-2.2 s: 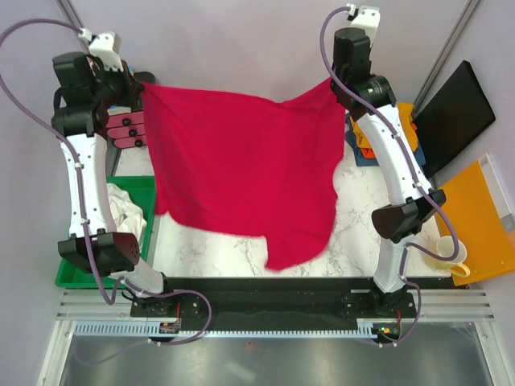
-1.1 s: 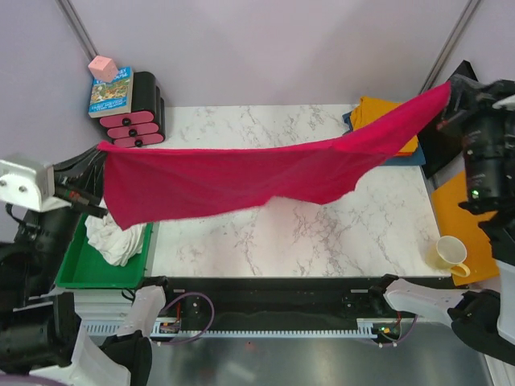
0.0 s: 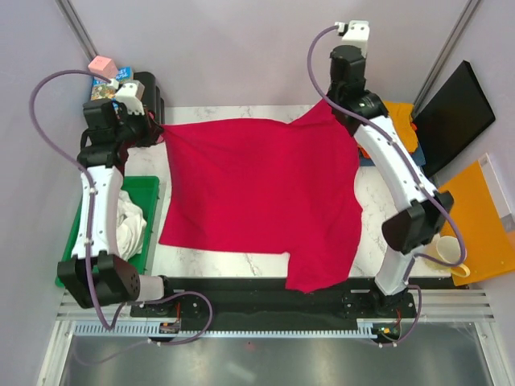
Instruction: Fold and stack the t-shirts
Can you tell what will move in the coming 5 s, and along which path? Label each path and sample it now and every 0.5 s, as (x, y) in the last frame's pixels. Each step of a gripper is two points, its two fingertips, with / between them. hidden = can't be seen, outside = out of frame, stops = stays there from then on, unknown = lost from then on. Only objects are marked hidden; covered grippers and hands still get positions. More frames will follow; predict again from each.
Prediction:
red t-shirt: (267, 191) (261, 191) (259, 189) (257, 185) (257, 181) (257, 181) (258, 185) (258, 189) (259, 193) stops
robot's left gripper: (162, 128)/(162, 128) (169, 138)/(169, 138) (165, 128)/(165, 128) (171, 109)/(171, 109) (173, 118)/(173, 118) (170, 125)/(170, 125) (164, 129)/(164, 129) (166, 143)/(166, 143) (168, 157)/(168, 157) (168, 160)/(168, 160) (166, 161)/(167, 161)
robot's right gripper: (353, 67)/(353, 67) (324, 99)/(324, 99) (317, 97)/(317, 97) (316, 94)/(316, 94) (320, 103)/(320, 103) (329, 87)/(329, 87) (336, 112)/(336, 112) (341, 133)/(341, 133) (342, 157)/(342, 157) (342, 163)/(342, 163) (343, 167)/(343, 167)

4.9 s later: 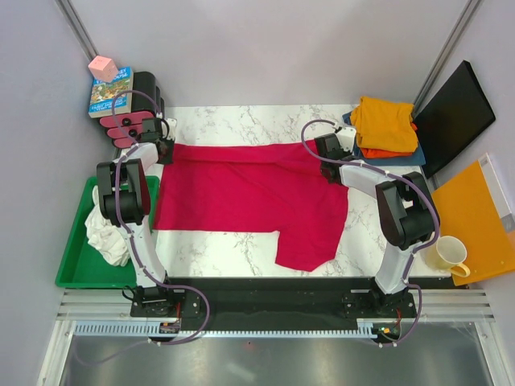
robot's left gripper: (166, 161)/(167, 161) (154, 159)/(175, 163) (158, 129)/(181, 133) (188, 151)/(202, 154) (187, 154)/(202, 157) (188, 158)/(202, 162) stops
robot's right gripper: (343, 167)/(343, 167) (341, 164)/(345, 165) (325, 130)/(337, 133) (302, 157)/(307, 157) (295, 175)/(301, 174) (300, 175)/(300, 175) (300, 163)/(303, 163) (306, 160)/(308, 160) (322, 152)/(327, 152) (299, 171)/(310, 169) (307, 173)/(308, 173)

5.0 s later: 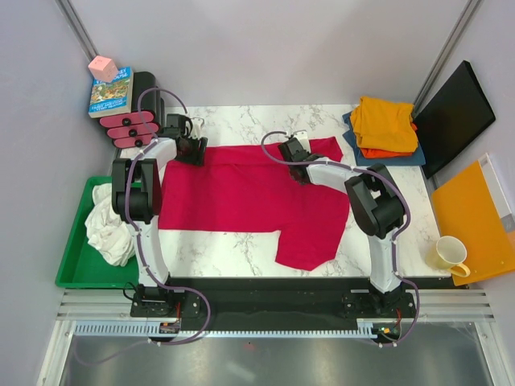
robot's right gripper: (307, 173)/(309, 173) (309, 154)/(309, 154) (318, 149)/(324, 149) (308, 153)/(317, 152) (308, 162)/(316, 161) (311, 157)/(316, 157) (314, 158)/(314, 158) (311, 159)/(319, 158) (314, 159)/(315, 159) stops

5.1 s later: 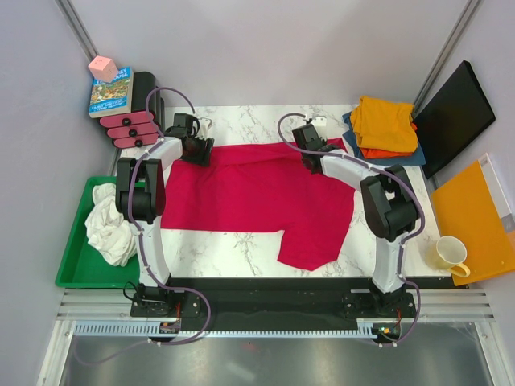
robot's left gripper: (196, 162)/(210, 165) (196, 164)/(210, 168) (196, 166)/(210, 169) (195, 165)/(212, 170) (195, 150)/(209, 153) (191, 151)/(205, 154) (187, 148)/(203, 150) (186, 151)/(205, 152) (191, 167)/(208, 168) (192, 174)/(209, 175) (192, 177)/(209, 178)
robot's right gripper: (317, 160)/(317, 160) (310, 181)/(310, 181) (308, 197)/(308, 197) (291, 199)/(304, 198) (320, 154)/(320, 154) (315, 159)/(315, 159) (322, 150)/(322, 150) (314, 142)/(326, 144) (330, 177)/(340, 178) (329, 180)/(336, 181) (322, 165)/(329, 165)

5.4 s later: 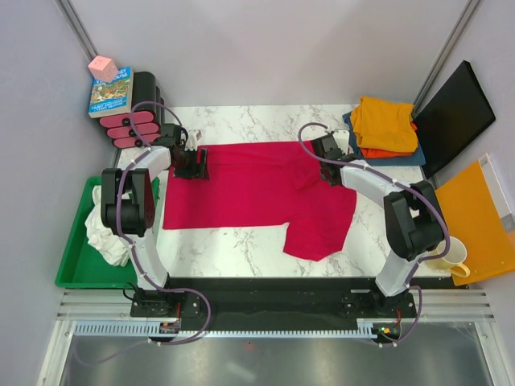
robot's left gripper: (192, 178)/(209, 179) (192, 180)/(209, 181) (192, 180)/(209, 181) (192, 180)/(209, 181) (192, 180)/(209, 181) (192, 180)/(209, 181) (192, 180)/(209, 181) (192, 180)/(209, 181) (192, 162)/(208, 163) (190, 158)/(206, 160) (189, 155)/(207, 156)
robot's right gripper: (332, 175)/(340, 176) (325, 173)/(333, 174) (318, 163)/(327, 164) (317, 166)/(324, 167) (323, 167)/(323, 167) (335, 165)/(335, 165) (338, 185)/(338, 185) (329, 189)/(345, 190) (322, 159)/(322, 159) (324, 159)/(324, 159) (319, 149)/(325, 150)

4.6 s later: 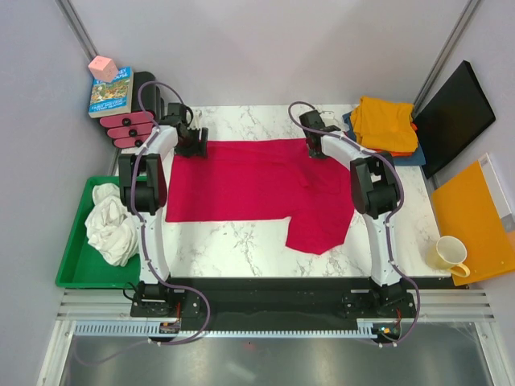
robot's left gripper: (190, 157)/(207, 158) (189, 158)/(207, 159) (187, 165)/(205, 165) (183, 170)/(200, 170) (184, 180)/(201, 180) (170, 200)/(192, 200) (169, 213)/(187, 212) (178, 214)/(178, 214) stops
robot's right gripper: (324, 157)/(324, 157) (317, 151)/(326, 152) (300, 166)/(302, 166) (308, 166)/(309, 166) (308, 181)/(308, 181) (322, 196)/(333, 197) (335, 206)/(346, 208) (338, 212)/(349, 214) (333, 229)/(347, 232) (328, 235)/(340, 238) (327, 225)/(330, 226)

